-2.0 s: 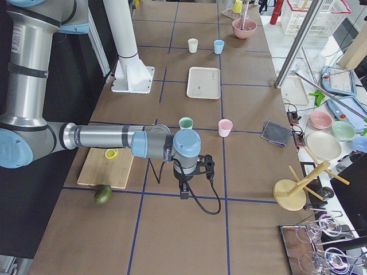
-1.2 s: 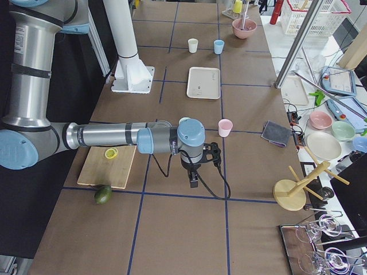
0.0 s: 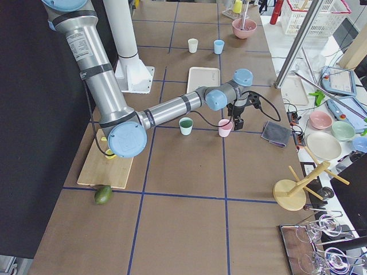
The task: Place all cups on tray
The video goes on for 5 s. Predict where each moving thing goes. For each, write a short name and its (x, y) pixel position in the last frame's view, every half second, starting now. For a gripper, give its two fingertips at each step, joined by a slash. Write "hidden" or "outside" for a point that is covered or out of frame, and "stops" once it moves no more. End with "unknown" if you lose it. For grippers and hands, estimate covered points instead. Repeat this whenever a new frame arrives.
pink cup: (225, 128) (225, 128) (225, 128) (224, 120) (222, 101) (220, 84) (214, 85) (214, 86) stops
robot's left gripper: outside outside outside outside outside outside outside outside outside outside/(213, 2) (204, 17)/(203, 22)
robot's right gripper: (230, 117)/(235, 130) (227, 120)/(232, 132) (225, 125)/(230, 135) (227, 128)/(228, 129) (228, 107)/(228, 108) (219, 86)/(219, 86) (213, 85)/(213, 86) (213, 89)/(213, 90) (219, 84)/(218, 92) (225, 103)/(227, 116) (215, 138)/(222, 153)

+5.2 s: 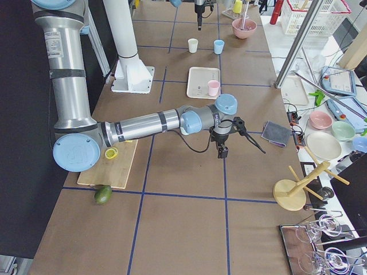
cream cup: (193, 45) (193, 45) (193, 45) (193, 46) (196, 48) (197, 53) (197, 62) (196, 66) stops
robot's left gripper: (200, 24)/(200, 30) (194, 32)/(195, 38) (194, 35)/(195, 40) (194, 39)/(195, 42) (196, 40)/(196, 41) (197, 50)/(197, 50) (196, 60)/(196, 60) (195, 59)/(197, 62) (197, 43)/(199, 50) (197, 33)/(198, 40) (197, 33)/(198, 39)
robot's right gripper: (213, 142)/(220, 157) (212, 142)/(219, 157) (212, 143)/(219, 158) (212, 142)/(219, 158) (213, 142)/(219, 157) (213, 142)/(219, 157) (213, 141)/(219, 156) (213, 139)/(219, 154) (213, 129)/(217, 144) (198, 119)/(199, 133) (187, 120)/(188, 134)

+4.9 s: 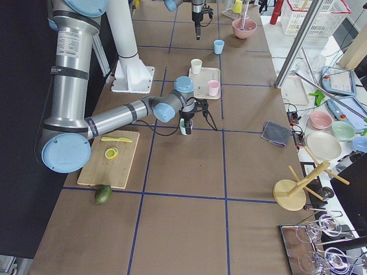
green cup: (186, 125) (186, 125) (188, 118) (190, 108) (192, 100) (193, 94) (194, 87) stops
robot's left gripper: (197, 33)/(198, 39) (197, 33)/(198, 39) (197, 33)/(198, 39) (197, 33)/(198, 39) (197, 33)/(198, 39) (197, 33)/(198, 40) (197, 33)/(198, 40) (197, 33)/(198, 40) (202, 30)/(203, 37) (215, 27)/(217, 34) (220, 31)/(222, 37)
robot's right gripper: (188, 120)/(189, 133) (185, 125)/(186, 137) (186, 127)/(186, 131) (188, 118)/(188, 118) (192, 93)/(192, 93) (192, 84)/(191, 85) (193, 88)/(193, 88) (196, 85)/(194, 90) (207, 85)/(205, 97) (209, 111)/(212, 125) (207, 120)/(212, 134)

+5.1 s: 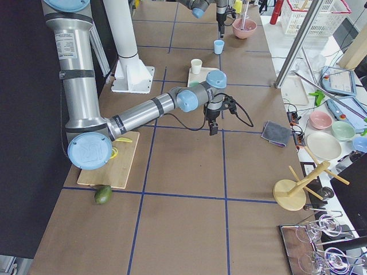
blue cup: (218, 46) (219, 46) (220, 46) (220, 48) (217, 58) (214, 65) (212, 67) stops
robot's left gripper: (220, 31)/(222, 37) (218, 35)/(219, 41) (217, 41)/(218, 46) (220, 42)/(220, 43) (219, 50)/(220, 50) (211, 63)/(211, 64) (209, 62)/(212, 66) (212, 43)/(214, 49) (217, 18)/(215, 23) outside/(209, 5) outside/(203, 1)
robot's right gripper: (207, 121)/(212, 134) (207, 121)/(212, 135) (207, 121)/(211, 135) (207, 121)/(211, 135) (207, 121)/(211, 135) (207, 121)/(211, 135) (207, 121)/(211, 135) (206, 126)/(211, 141) (199, 148)/(205, 164) (184, 169)/(186, 188) (183, 170)/(184, 189)

